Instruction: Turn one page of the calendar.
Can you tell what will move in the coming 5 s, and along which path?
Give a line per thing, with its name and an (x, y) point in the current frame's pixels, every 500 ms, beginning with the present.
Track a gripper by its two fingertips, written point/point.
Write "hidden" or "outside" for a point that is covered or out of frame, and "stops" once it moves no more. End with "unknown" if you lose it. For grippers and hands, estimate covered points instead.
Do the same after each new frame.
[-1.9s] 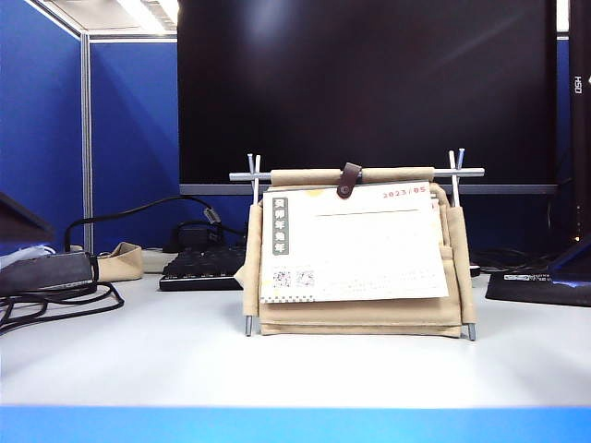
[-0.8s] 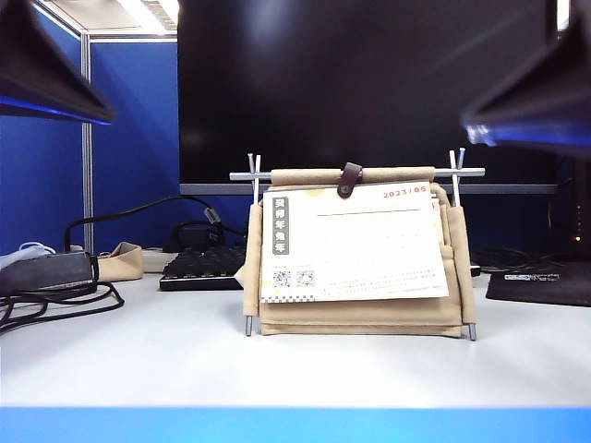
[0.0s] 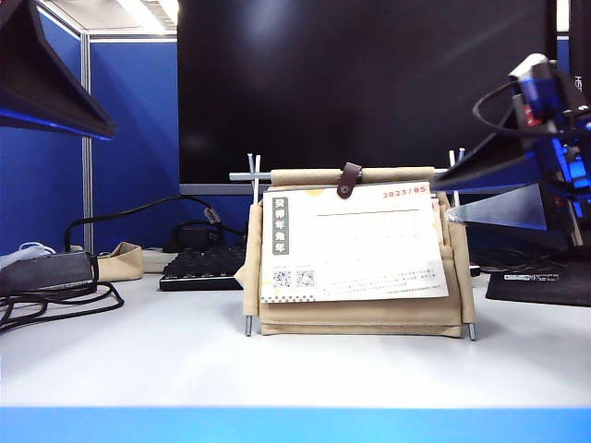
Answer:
May 2023 calendar page: (353, 243) (353, 243) (353, 243) (353, 243) (353, 243) (351, 241) (346, 241) (345, 242) (343, 242) (333, 240) (333, 238)
left gripper: (116, 129)/(111, 138) (114, 133)/(107, 143) (112, 135)/(106, 145) (111, 138)/(104, 148) (110, 141)/(103, 152) (110, 142)/(102, 152) (108, 146)/(100, 156) stops
right gripper: (429, 186)/(448, 215) (449, 230)/(478, 273) (453, 263)/(487, 317) (443, 257)/(473, 310) (434, 250)/(460, 303) (425, 242)/(447, 297) (422, 235)/(441, 293) (417, 243)/(439, 296) (414, 242)/(436, 294) (406, 230)/(423, 283) (394, 241)/(409, 289)

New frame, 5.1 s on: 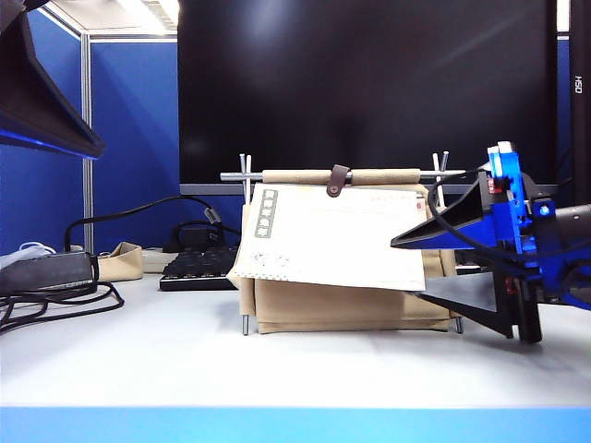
May 2023 calendar page: (332, 237) (334, 232) (332, 227) (330, 221) (338, 174) (329, 154) (337, 136) (378, 122) (414, 120) (424, 140) (413, 162)
beige tent-shaped calendar stand: (348, 251) (348, 251) (347, 251) (345, 252) (347, 251) (353, 252) (358, 253) (403, 253) (441, 252) (470, 250) (474, 250)
left gripper: (104, 148)/(97, 158) (104, 148)/(97, 158) (104, 148)/(96, 159) (102, 150)/(95, 160) (102, 150)/(95, 160) (101, 150)/(95, 160) (97, 157)/(90, 167) (96, 158)/(89, 168) (95, 164)/(87, 174) (93, 176)/(86, 186) (109, 155)/(102, 165)
right gripper: (391, 244)/(405, 291) (387, 256)/(396, 281) (385, 255)/(391, 269) (384, 245)/(389, 255) (392, 165)/(397, 174) (380, 118)/(387, 130) (387, 94)/(395, 104) (410, 62)/(418, 72) (442, 42)/(451, 57) (489, 25)/(506, 61) (509, 6)/(526, 41)

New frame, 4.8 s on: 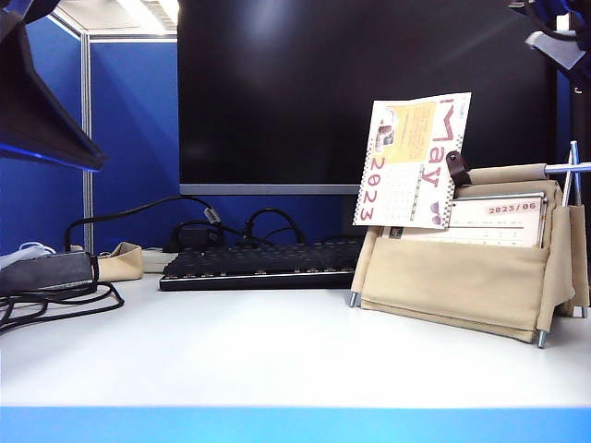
May 2023 calendar page: (413, 162) (413, 162) (414, 162) (415, 162) (415, 162) (413, 162) (413, 161) (409, 138) (407, 136) (409, 107) (419, 137)
beige tent-shaped calendar stand: (474, 250) (474, 250) (474, 250) (475, 250) (475, 250) (475, 250) (474, 250) (460, 243) (444, 248) (451, 238) (458, 248)
left gripper: (105, 161)/(98, 171) (116, 145)/(110, 155) (116, 146)/(110, 157) (111, 153)/(105, 164) (112, 155)/(104, 165) (111, 156)/(104, 166) stops
right gripper: (509, 6)/(526, 41) outside (366, 2)/(379, 18) (361, 101)/(374, 112) (359, 96)/(375, 107) (362, 106)/(378, 114) (371, 122)/(379, 122) (381, 82)/(387, 81) (389, 75)/(394, 74) (400, 42)/(406, 41) (416, 72)/(422, 72)

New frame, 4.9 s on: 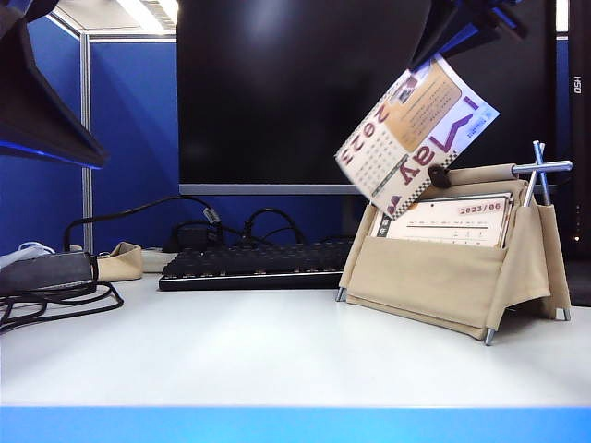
May 2023 calendar page: (417, 136) (431, 144) (454, 163) (474, 187) (473, 203) hidden hidden hidden hidden hidden hidden
beige tent-shaped calendar stand: (458, 248) (458, 248) (448, 249) (435, 249) (433, 250) (433, 250) (433, 250) (417, 252) (391, 255) (410, 258) (422, 260)
left gripper: (108, 158)/(101, 168) (108, 158)/(101, 169) (110, 158)/(103, 168) (112, 157)/(105, 167) (112, 157)/(104, 167) (111, 157)/(104, 168) (110, 160)/(102, 170) (109, 161)/(102, 171) (108, 162)/(101, 172) (110, 160)/(102, 170) (110, 135)/(104, 146)
right gripper: (410, 70)/(416, 69) (458, 88)/(464, 90) (508, 123)/(515, 126) (541, 155)/(552, 170) (527, 154)/(558, 188) (468, 112)/(505, 129) (400, 106)/(428, 129) (372, 160)/(396, 167) (341, 185)/(360, 181) (356, 185)/(370, 179) (351, 123)/(360, 129)

